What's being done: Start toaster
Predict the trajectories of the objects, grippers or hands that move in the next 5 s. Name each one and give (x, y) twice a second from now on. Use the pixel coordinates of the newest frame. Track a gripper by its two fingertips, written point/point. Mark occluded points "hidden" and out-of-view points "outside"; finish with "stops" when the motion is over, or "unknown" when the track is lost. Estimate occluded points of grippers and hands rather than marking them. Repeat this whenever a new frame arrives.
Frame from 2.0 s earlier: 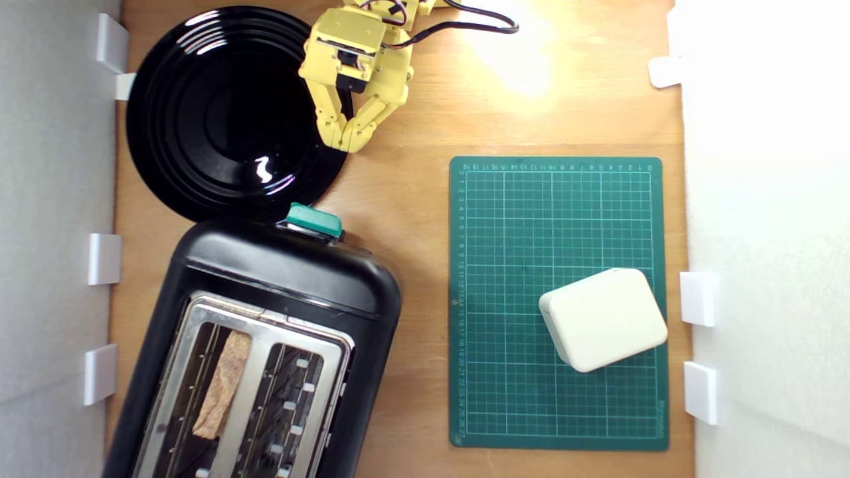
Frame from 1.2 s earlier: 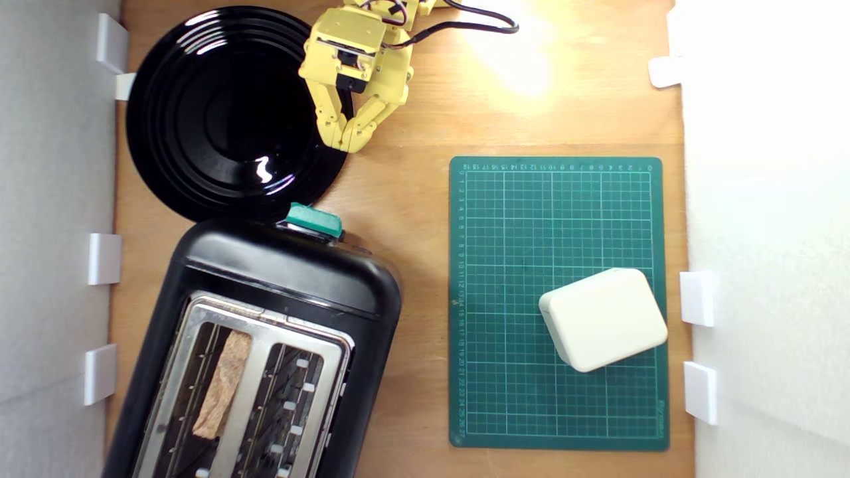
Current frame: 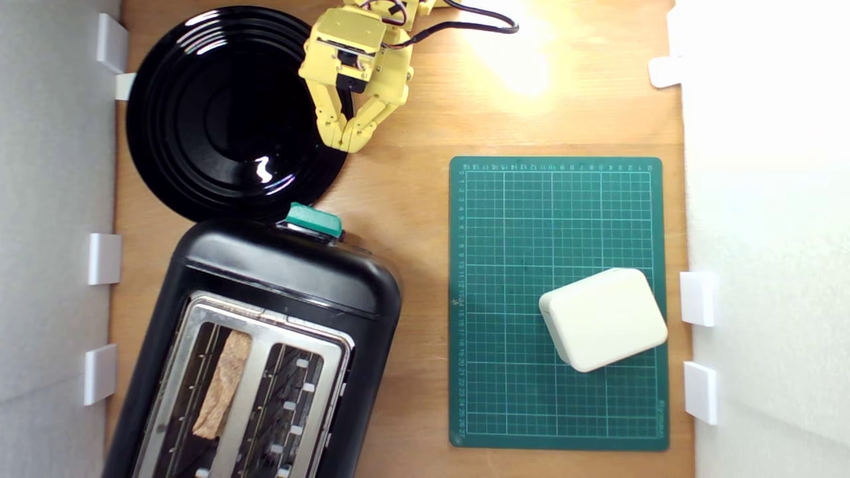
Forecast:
yellow gripper: (336, 147)/(345, 150) (336, 147)/(345, 150) (336, 147)/(345, 150) (336, 146)/(345, 149) (311, 141)/(321, 146) (310, 167)/(320, 173) (309, 200)/(319, 205) (304, 218)/(315, 222) (301, 220)/(311, 224) (303, 224)/(314, 228) (305, 228)/(316, 232)

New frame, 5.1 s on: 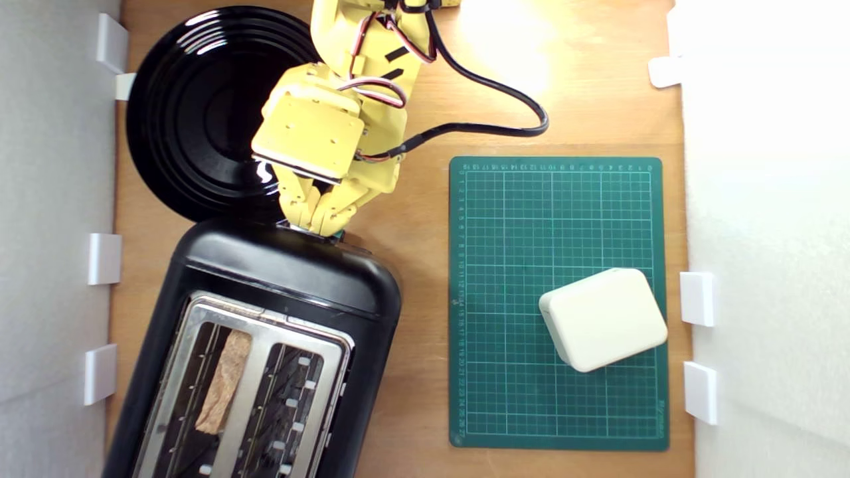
slice of bread: (224, 382) (234, 376) (239, 373) hidden hidden hidden hidden hidden hidden hidden hidden

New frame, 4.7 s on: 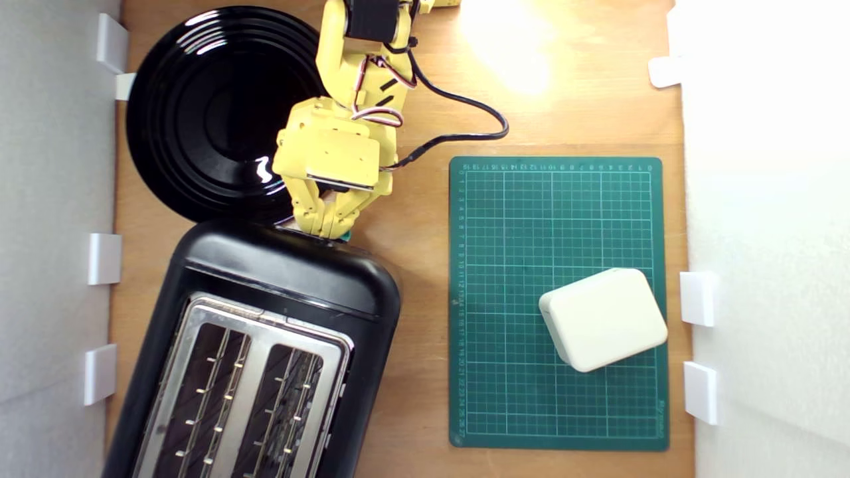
yellow gripper: (316, 234)/(325, 236) (316, 234)/(325, 237) (315, 235)/(324, 237) (312, 229)/(322, 232) (307, 219)/(318, 222) (303, 208)/(313, 212) (294, 166)/(305, 170) (286, 134)/(297, 138) (305, 142)/(316, 146) (334, 151)/(345, 154) (379, 158)/(390, 160)

